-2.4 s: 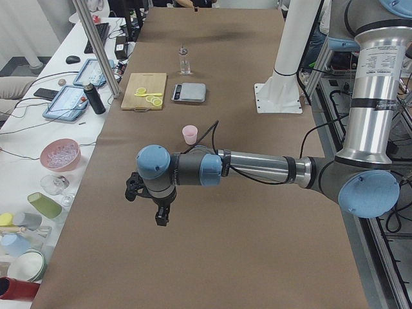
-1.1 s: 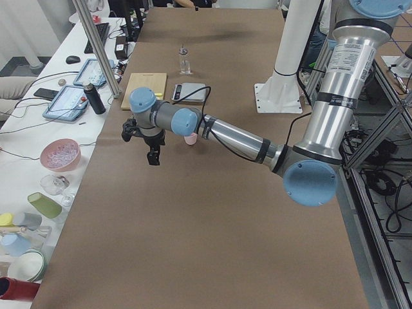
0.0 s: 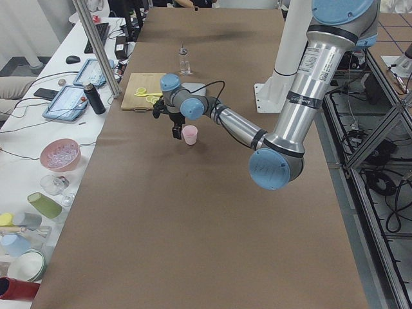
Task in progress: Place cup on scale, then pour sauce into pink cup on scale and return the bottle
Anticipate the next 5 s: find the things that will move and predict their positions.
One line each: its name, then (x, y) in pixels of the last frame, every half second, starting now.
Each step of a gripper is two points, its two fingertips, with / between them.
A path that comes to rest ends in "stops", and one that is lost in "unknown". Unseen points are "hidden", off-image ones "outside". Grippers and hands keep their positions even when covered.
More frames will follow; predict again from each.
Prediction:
pink cup: (190, 135) (190, 135) (190, 134) (190, 134) (190, 130) (188, 115) (188, 95) (191, 82) (194, 75) (194, 78) (194, 82)
robot's left gripper: (180, 139)/(183, 125) (184, 142)/(187, 129) (187, 142)/(190, 131) (189, 141)/(191, 135) (190, 137)/(190, 136) (188, 121)/(188, 121) (187, 96)/(187, 95) (195, 83)/(195, 82) (196, 78)/(196, 78) (195, 82)/(195, 81) (195, 86)/(195, 85)

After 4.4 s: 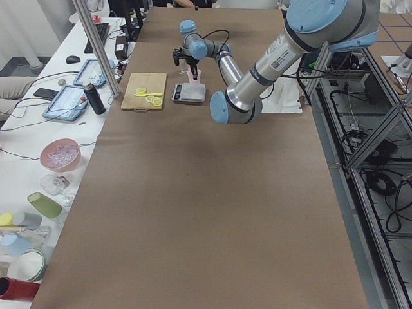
robot's left gripper: (195, 81)/(195, 80) (195, 85)/(195, 85) (195, 87)/(195, 86) (194, 88)/(193, 80) (191, 90)/(191, 78) (180, 97)/(183, 85) (176, 102)/(180, 89) (176, 106)/(179, 93) stops
robot's right gripper: (197, 10)/(196, 5) (197, 10)/(196, 5) (197, 10)/(195, 4) (197, 10)/(195, 4) (194, 8)/(191, 2) (197, 7)/(193, 1) (199, 13)/(193, 9) (199, 27)/(192, 22) (202, 39)/(194, 33) (205, 47)/(197, 42) (205, 54)/(197, 47)

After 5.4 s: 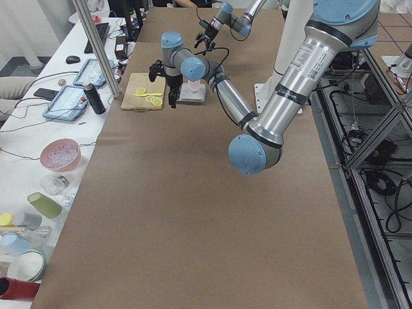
robot's right gripper: (202, 55)/(195, 48) (198, 58)/(191, 50) (196, 61)/(190, 53) (196, 62)/(190, 55) (196, 62)/(189, 55) (195, 63)/(188, 56) (193, 64)/(187, 57) (192, 64)/(186, 57) (190, 65)/(184, 58) stops

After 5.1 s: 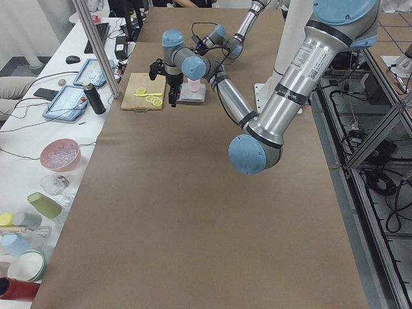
robot's left gripper: (174, 107)/(177, 94) (174, 107)/(177, 94) (173, 107)/(177, 94) (173, 107)/(177, 94) (173, 107)/(177, 94) (173, 107)/(176, 94) (173, 108)/(176, 95) (173, 108)/(176, 95) (172, 108)/(175, 95) (169, 117)/(175, 103) (166, 131)/(174, 118)
robot's right gripper: (189, 67)/(183, 60) (188, 68)/(183, 62) (188, 69)/(183, 62) (186, 69)/(182, 62) (185, 68)/(180, 62) (183, 67)/(179, 61) (182, 67)/(179, 62) (181, 67)/(178, 62) (179, 65)/(176, 60) (180, 59)/(176, 52) (183, 52)/(179, 44)

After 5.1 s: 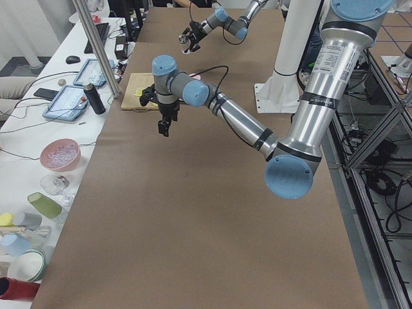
clear glass sauce bottle: (184, 44) (190, 48) (192, 51) (190, 53) (189, 54) (188, 55) (187, 56) (187, 56) (188, 55) (188, 51) (188, 44)
robot's left gripper: (166, 136)/(175, 122) (166, 160)/(175, 145) (165, 171)/(174, 155) (165, 172)/(174, 156) (164, 173)/(174, 156) (164, 173)/(173, 157) (164, 174)/(173, 158) (164, 175)/(173, 158) (163, 174)/(172, 158) (161, 171)/(170, 155) (160, 169)/(169, 152)
robot's right gripper: (184, 51)/(180, 43) (190, 56)/(185, 46) (191, 56)/(186, 47) (190, 55)/(184, 46) (187, 54)/(182, 46) (186, 54)/(180, 46) (185, 54)/(180, 47) (186, 56)/(181, 48) (187, 55)/(182, 47) (188, 55)/(183, 47) (188, 51)/(182, 42)

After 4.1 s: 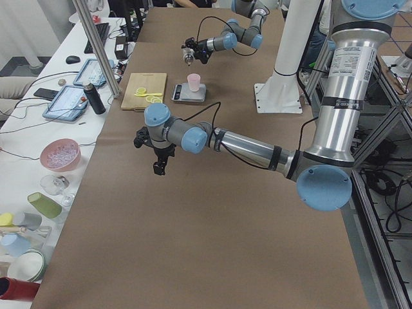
clear glass sauce bottle: (189, 55) (188, 49) (188, 42) (186, 37) (186, 40) (186, 45) (187, 49) (189, 53) (192, 58) (195, 60) (195, 61)
robot's left gripper: (163, 174)/(172, 157) (161, 171)/(170, 154) (160, 169)/(170, 152) (159, 168)/(168, 151) (156, 163)/(166, 147) stops
robot's right gripper: (187, 54)/(182, 46) (188, 55)/(183, 46) (187, 48)/(182, 39) (185, 44)/(181, 35) (186, 43)/(182, 35) (184, 50)/(181, 44) (185, 55)/(181, 50) (187, 59)/(184, 54) (191, 64)/(188, 59) (194, 67)/(190, 62) (194, 68)/(190, 63)

